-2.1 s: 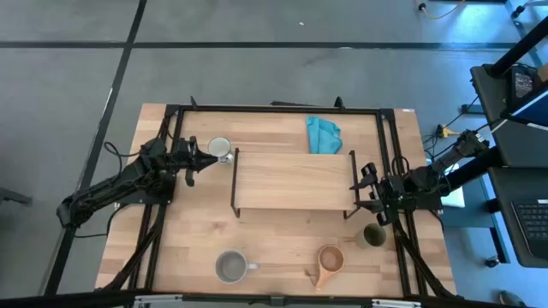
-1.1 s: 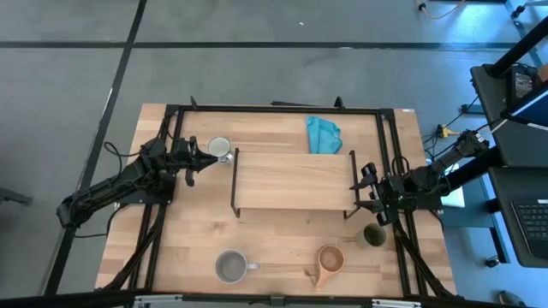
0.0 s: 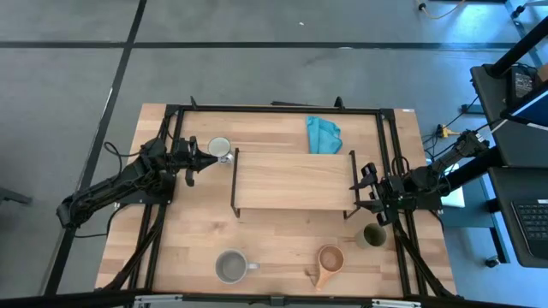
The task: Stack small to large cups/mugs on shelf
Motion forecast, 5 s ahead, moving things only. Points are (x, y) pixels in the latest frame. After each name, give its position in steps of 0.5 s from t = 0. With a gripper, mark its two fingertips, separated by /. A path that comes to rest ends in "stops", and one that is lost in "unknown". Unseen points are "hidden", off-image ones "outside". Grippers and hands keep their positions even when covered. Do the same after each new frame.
robot's right gripper: (354, 203)/(349, 189) (354, 203)/(349, 189) (354, 203)/(350, 189) (354, 203)/(350, 189) (353, 202)/(350, 188) (369, 191)/(369, 175) (393, 178)/(398, 162) (393, 174)/(402, 159) (401, 162)/(411, 147) (396, 146)/(406, 130) (396, 115)/(407, 100)

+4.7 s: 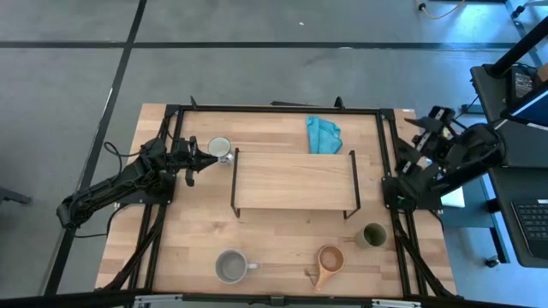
robot's right gripper: (395, 135)/(405, 118) (402, 103)/(412, 89) (424, 90)/(426, 78) (392, 96)/(402, 84) (419, 58)/(435, 49) (415, 102)/(418, 83) (474, 156)/(456, 134) (420, 198)/(406, 182) (405, 213)/(403, 204) (389, 223)/(389, 214) (380, 233)/(379, 226)

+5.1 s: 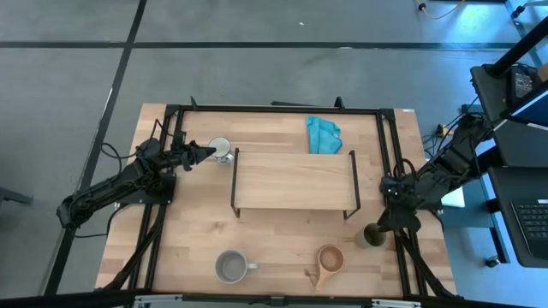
robot's right gripper: (379, 232)/(378, 226) (362, 211)/(363, 209) (354, 205)/(356, 203) (343, 187)/(344, 185) (358, 165)/(364, 158) (375, 202)/(382, 193) (381, 220)/(390, 211) (379, 229)/(390, 223) (379, 229)/(391, 224) (373, 232)/(384, 228) (380, 231)/(384, 229)

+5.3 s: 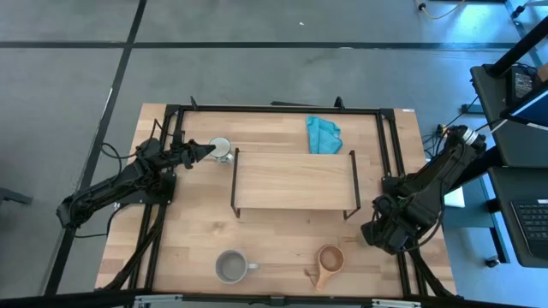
olive green cup: (371, 234) (356, 215) (341, 195) (329, 178) (331, 170) (333, 168) (339, 169) (343, 171) stops
robot's left gripper: (216, 147)/(216, 147) (216, 145)/(216, 146) (216, 145)/(216, 146) (216, 145)/(216, 146) (216, 145)/(216, 146) (216, 145)/(216, 146) (216, 145)/(216, 145) (215, 143)/(215, 144) (197, 138)/(196, 139) (234, 150)/(233, 151) (278, 166)/(278, 167)
robot's right gripper: (384, 230)/(385, 229) (383, 225)/(383, 225) (349, 197)/(349, 197) (339, 167)/(340, 166) (339, 159)/(339, 159) (340, 153)/(340, 152) (350, 159)/(351, 158) (353, 162)/(353, 161) (353, 161)/(353, 160) stops

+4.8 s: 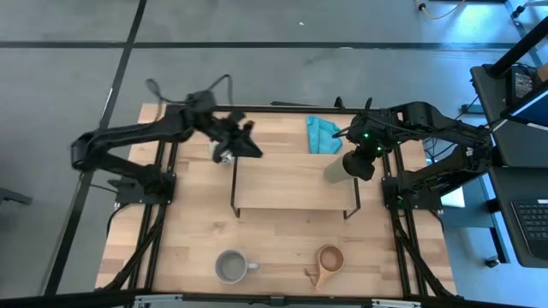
robot's left gripper: (264, 156)/(263, 157) (297, 176)/(296, 177) (310, 183)/(310, 184) (321, 166)/(321, 167) (324, 164)/(323, 165) (319, 173)/(319, 174) (320, 178)/(320, 180) (321, 182)/(321, 184) (322, 182)/(322, 183) (322, 176)/(322, 177) (322, 177)/(322, 178)

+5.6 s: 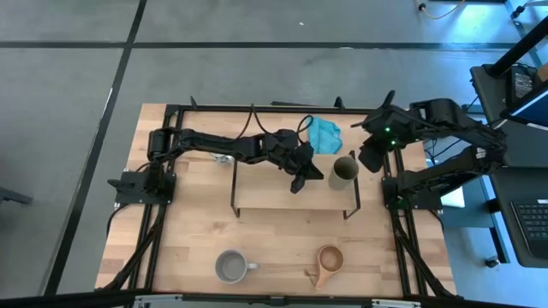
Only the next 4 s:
robot's left gripper: (323, 176)/(323, 178) (330, 178)/(330, 179) (324, 169)/(324, 171) (299, 153)/(299, 154) (260, 152)/(260, 154) (244, 145)/(244, 146) (244, 140)/(244, 141) (242, 141)/(243, 142) (210, 127)/(211, 128)
robot's right gripper: (360, 149)/(363, 144) (360, 148)/(363, 143) (360, 145)/(364, 140) (324, 130)/(326, 125) (289, 138)/(290, 133) stops

